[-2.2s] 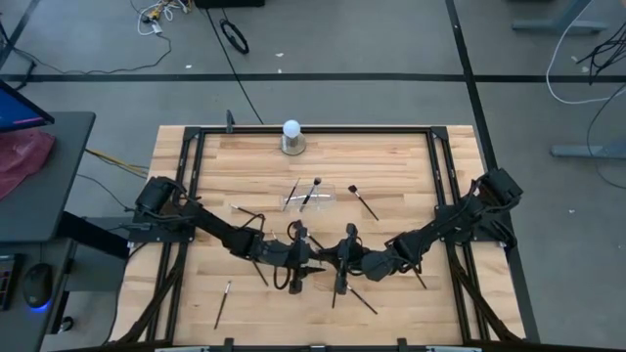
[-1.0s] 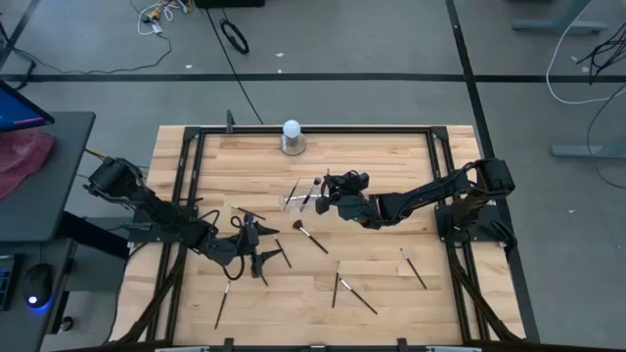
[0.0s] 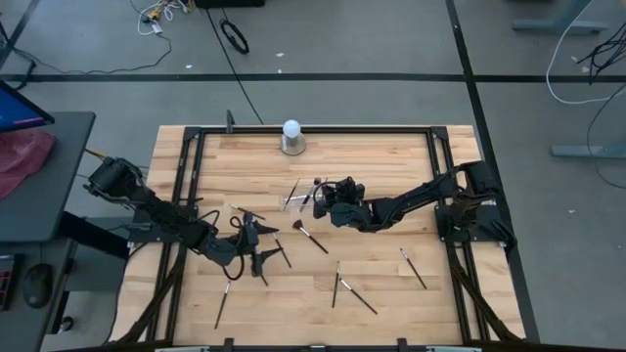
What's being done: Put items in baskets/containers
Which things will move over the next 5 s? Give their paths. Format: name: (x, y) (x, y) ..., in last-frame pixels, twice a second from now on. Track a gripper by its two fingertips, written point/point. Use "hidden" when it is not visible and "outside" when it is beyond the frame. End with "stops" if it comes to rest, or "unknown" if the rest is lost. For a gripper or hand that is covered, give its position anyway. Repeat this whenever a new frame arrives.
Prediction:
large powder brush: (310, 237) (310, 237) (310, 237) (310, 237) (311, 234) (311, 238) (305, 259) (300, 274) (299, 279) (298, 284) (298, 286)
robot's left gripper: (279, 230)/(283, 248) (279, 230)/(283, 248) (280, 228)/(284, 245) (280, 225)/(285, 242) (280, 224)/(285, 241) (279, 230)/(283, 248) (272, 246)/(272, 267) (285, 268)/(280, 291) (304, 284)/(301, 305) (300, 288)/(299, 303) (305, 276)/(303, 294)
robot's right gripper: (322, 187)/(325, 186) (321, 188)/(330, 184) (320, 233)/(325, 223) (315, 251)/(319, 241) (316, 244)/(320, 234) (323, 239)/(324, 238) (305, 263)/(305, 262) (306, 276)/(306, 276) (304, 281)/(303, 280) (305, 287)/(305, 286) (305, 288)/(305, 287)

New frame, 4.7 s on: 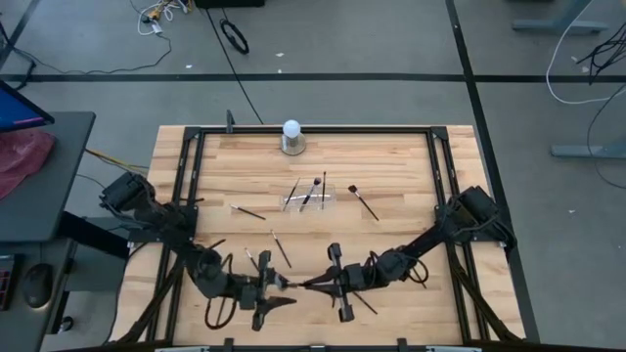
large powder brush: (298, 286) (298, 286) (290, 263) (282, 215) (286, 194) stops
robot's left gripper: (299, 286)/(297, 300) (304, 283)/(301, 300) (296, 268)/(296, 270) (291, 205)/(291, 207) (288, 193)/(289, 195) (289, 196)/(289, 199) (289, 188)/(292, 198) (292, 210)/(294, 223) (289, 230)/(291, 244) (289, 231)/(290, 244) (287, 237)/(288, 251)
robot's right gripper: (305, 287)/(305, 286) (305, 288)/(304, 287) (303, 275)/(304, 269) (308, 265)/(312, 254) (311, 274)/(314, 264) (313, 277)/(315, 268) (324, 281)/(328, 267) (393, 274)/(399, 264) (406, 270)/(414, 259) (406, 264)/(409, 258) (406, 262)/(406, 262)

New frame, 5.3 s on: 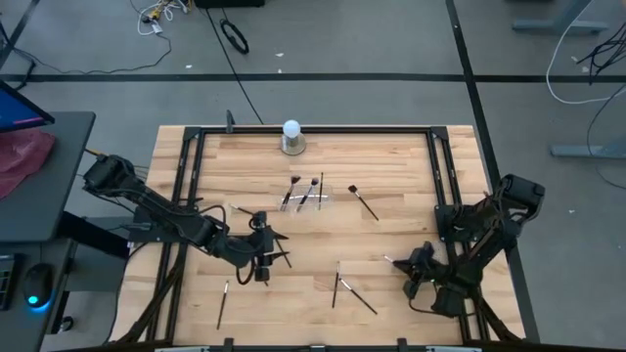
slim black and silver brush: (402, 267) (365, 269) (343, 275) (336, 280) (327, 258) (310, 209) (305, 193) stops
robot's left gripper: (288, 238)/(289, 252) (308, 259)/(306, 273) (326, 266)/(318, 286) (325, 277)/(321, 288) (324, 275)/(324, 276) (302, 201)/(303, 203) (310, 185)/(310, 186) (309, 191)/(310, 194) (307, 183)/(311, 193) (304, 193)/(307, 204) (291, 224)/(294, 236)
robot's right gripper: (393, 264)/(393, 264) (354, 262)/(354, 262) (327, 277)/(327, 277) (326, 280)/(326, 279) (327, 279)/(327, 274) (333, 269)/(335, 260) (333, 269)/(335, 262) (333, 269)/(335, 262) (334, 266)/(336, 259) (339, 286)/(340, 277) (359, 305)/(359, 290)

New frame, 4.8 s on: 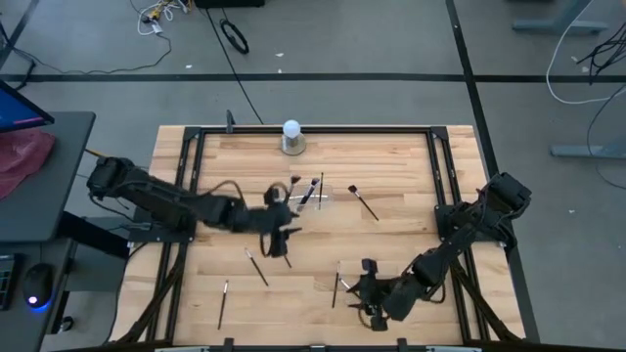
long black and silver brush: (358, 295) (358, 295) (358, 295) (359, 293) (353, 287) (331, 295) (332, 297) (334, 280) (327, 212) (323, 186) (325, 188)
fine-tipped black brush: (335, 285) (335, 285) (335, 285) (317, 285) (298, 286) (291, 286) stops
robot's left gripper: (299, 215)/(301, 227) (289, 226)/(292, 238) (289, 225)/(292, 237) (289, 226)/(292, 238) (308, 253)/(307, 266) (325, 287)/(318, 303) (325, 292)/(321, 302) (327, 278)/(326, 280) (330, 189)/(330, 190) (325, 182)/(326, 184) (323, 178)/(326, 184)
robot's right gripper: (348, 305)/(347, 292) (356, 305)/(357, 291) (357, 294)/(359, 287) (360, 288)/(360, 288) (347, 285)/(347, 284) (324, 296)/(324, 296) (324, 298)/(324, 297) (339, 283)/(341, 278) (354, 276)/(358, 271) (348, 282)/(351, 276) (348, 283)/(351, 277)

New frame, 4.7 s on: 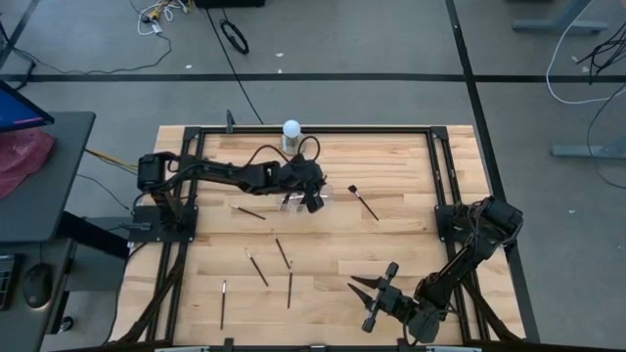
black eyeshadow brush: (222, 305) (222, 305) (222, 305) (222, 305) (221, 304) (219, 303) (230, 286) (242, 269) (241, 269) (242, 271) (247, 270)
small black and silver brush: (256, 267) (256, 267) (256, 267) (256, 267) (256, 267) (256, 267) (260, 266) (269, 266) (278, 265) (283, 264) (285, 264)
robot's left gripper: (324, 182)/(325, 184) (322, 171)/(326, 179) (290, 221)/(290, 232) (226, 281)/(229, 287) (215, 286)/(224, 294) (218, 291)/(225, 296) (239, 268)/(239, 269) (247, 263)/(249, 265) (243, 262)/(247, 272) (245, 265)/(245, 266) (249, 266)/(249, 267)
robot's right gripper: (348, 283)/(351, 277) (348, 282)/(351, 276) (338, 288)/(340, 281) (333, 280)/(335, 274) (331, 276)/(334, 270) (331, 276)/(334, 270) (331, 276)/(334, 270) (331, 276)/(334, 270) (331, 276)/(334, 270) (331, 277)/(333, 272) (323, 286)/(325, 280)

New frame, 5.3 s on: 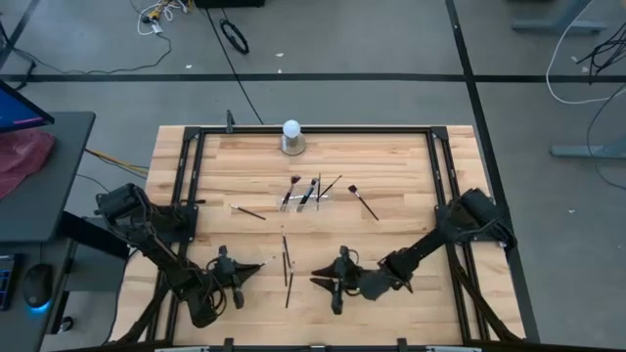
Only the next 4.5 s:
black eyeshadow brush: (254, 268) (269, 281) (279, 277) (302, 242) (325, 197) (327, 194) stops
robot's left gripper: (259, 266)/(259, 267) (279, 281)/(279, 282) (281, 280)/(281, 282) (284, 263)/(286, 277) (285, 258)/(288, 274) (284, 257)/(288, 273) (284, 257)/(288, 273) (284, 257)/(288, 273) (286, 254)/(290, 269) (288, 253)/(293, 268)
robot's right gripper: (311, 280)/(312, 274) (281, 286)/(283, 273) (281, 283)/(281, 281) (309, 234)/(309, 233) (330, 181)/(331, 180) (326, 191)/(328, 190) (326, 184)/(331, 179) (353, 215)/(355, 212) (359, 207)/(367, 199) (361, 203)/(366, 198)

